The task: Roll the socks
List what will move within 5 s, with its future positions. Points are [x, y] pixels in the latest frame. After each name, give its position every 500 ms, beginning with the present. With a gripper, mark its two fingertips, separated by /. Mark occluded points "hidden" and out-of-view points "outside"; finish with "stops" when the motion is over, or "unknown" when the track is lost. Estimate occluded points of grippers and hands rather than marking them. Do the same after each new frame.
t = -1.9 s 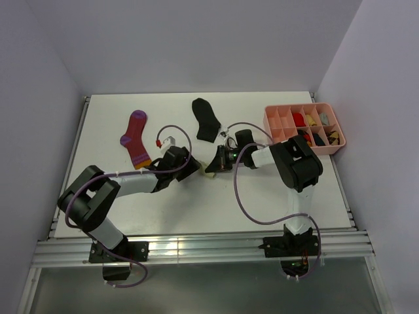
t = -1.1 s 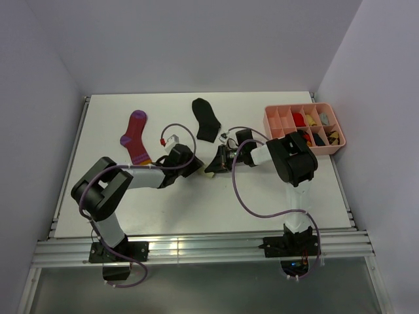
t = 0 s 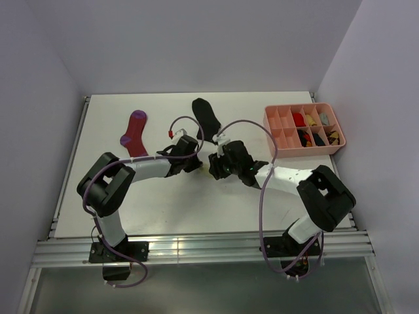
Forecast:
cream sock: [207, 170] hidden hidden hidden hidden [230, 146] hidden hidden hidden [286, 121] [286, 121]
robot's left gripper: [200, 164]/[201, 164] [201, 165]/[202, 165] [202, 165]/[202, 165] [201, 164]/[201, 164] [183, 158]/[193, 151] [138, 133]/[151, 120] [96, 149]/[116, 133] [85, 157]/[106, 141] stops
robot's right gripper: [210, 171]/[217, 166] [203, 176]/[211, 168] [202, 177]/[209, 169] [203, 170]/[204, 169] [205, 175]/[205, 175] [227, 153]/[228, 152] [267, 114]/[269, 114] [285, 112]/[286, 112] [286, 120]/[288, 120] [285, 119]/[287, 119] [283, 123]/[285, 123]

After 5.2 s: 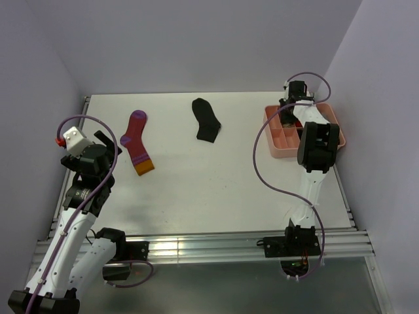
black sock: [206, 120] [206, 120] [206, 120] [206, 120] [206, 120] [206, 131] [206, 145] [206, 157] [206, 163] stops
robot's right gripper: [282, 123]/[287, 122] [281, 121]/[288, 121] [281, 121]/[289, 121] [283, 118]/[291, 118] [247, 99]/[257, 99] [199, 126]/[207, 125] [203, 143]/[211, 144] [192, 181]/[201, 179] [194, 151]/[202, 145] [204, 149]/[211, 144] [218, 141]/[226, 137]

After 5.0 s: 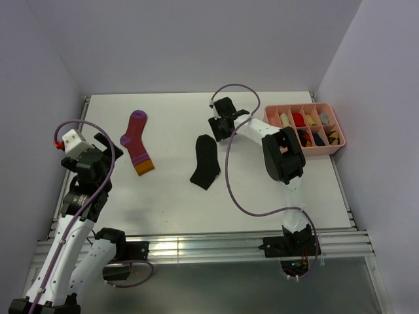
black sock: [206, 163] [206, 163] [211, 157] [215, 154] [215, 153] [215, 153] [215, 153] [213, 154] [209, 154] [205, 157] [205, 158]
robot's left gripper: [89, 157]/[110, 142] [89, 158]/[110, 142] [89, 158]/[110, 142] [89, 157]/[110, 142] [89, 157]/[110, 141] [89, 157]/[110, 141] [90, 157]/[111, 141] [91, 157]/[112, 141] [123, 155]/[141, 144] [160, 171]/[175, 160] [172, 177]/[183, 166]
robot's right gripper: [217, 140]/[226, 137] [201, 145]/[209, 141] [211, 141]/[219, 139] [219, 137]/[229, 135] [202, 151]/[220, 143] [192, 170]/[203, 163] [196, 171]/[203, 167] [196, 171]/[200, 168] [190, 173]/[190, 173] [190, 175]/[190, 175] [190, 177]/[190, 177]

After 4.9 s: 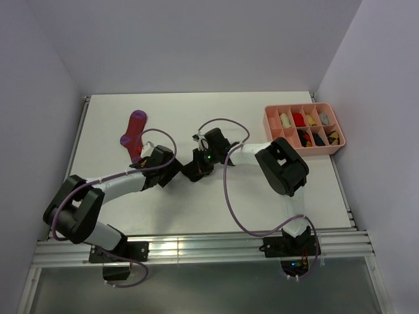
robot's left gripper: [171, 178]/[182, 166] [180, 173]/[184, 169] [184, 170]/[184, 170] [185, 169]/[185, 169] [185, 170]/[185, 170] [178, 170]/[185, 162] [178, 172]/[182, 167] [183, 174]/[184, 173] [186, 172]/[187, 172] [188, 171]/[189, 170] [190, 169]/[190, 168]

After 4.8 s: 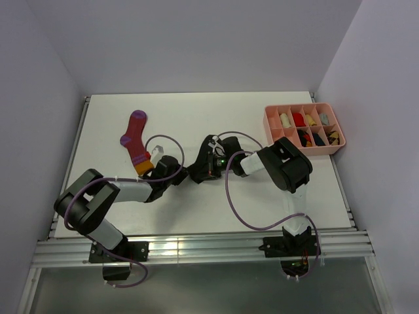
black sock: [204, 160] [205, 159] [205, 159] [205, 158] [206, 158] [206, 158] [206, 158] [204, 157] [196, 155] [191, 154] [191, 154]
robot's left gripper: [189, 170]/[189, 170] [191, 168]/[191, 168] [194, 169]/[194, 168] [195, 168]/[195, 168] [196, 168]/[196, 168] [196, 168]/[196, 168] [196, 168]/[196, 168] [196, 168]/[196, 168] [195, 168]/[195, 168] [186, 170]/[192, 165] [176, 171]/[186, 167]
robot's right gripper: [195, 179]/[195, 179] [195, 179]/[195, 179] [194, 178]/[196, 179] [201, 175]/[206, 174] [199, 185]/[206, 179] [195, 181]/[202, 174] [193, 180]/[199, 174] [198, 176]/[198, 176] [201, 171]/[201, 171] stops

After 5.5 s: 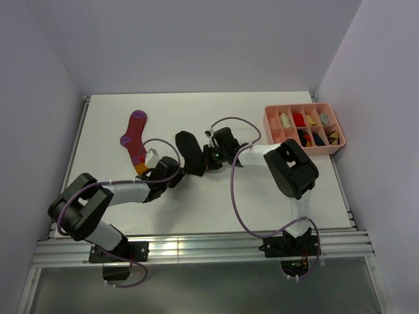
black sock: [191, 154] [192, 153] [198, 153] [203, 155] [203, 155] stops
robot's left gripper: [180, 176]/[185, 170] [184, 172]/[188, 168] [188, 167]/[189, 166] [188, 165]/[188, 165] [186, 166]/[186, 166] [186, 167]/[186, 167] [186, 167]/[186, 167] [186, 167]/[186, 167] [185, 167]/[186, 166] [174, 174]/[180, 168] [181, 172]/[187, 165]
robot's right gripper: [199, 171]/[199, 171] [198, 171]/[198, 171] [197, 171]/[197, 171] [198, 174]/[202, 173] [198, 179]/[203, 174] [192, 180]/[199, 173] [187, 178]/[194, 171] [189, 174]/[191, 171] [191, 171]/[191, 171] [195, 171]/[195, 171] [197, 175]/[197, 175]

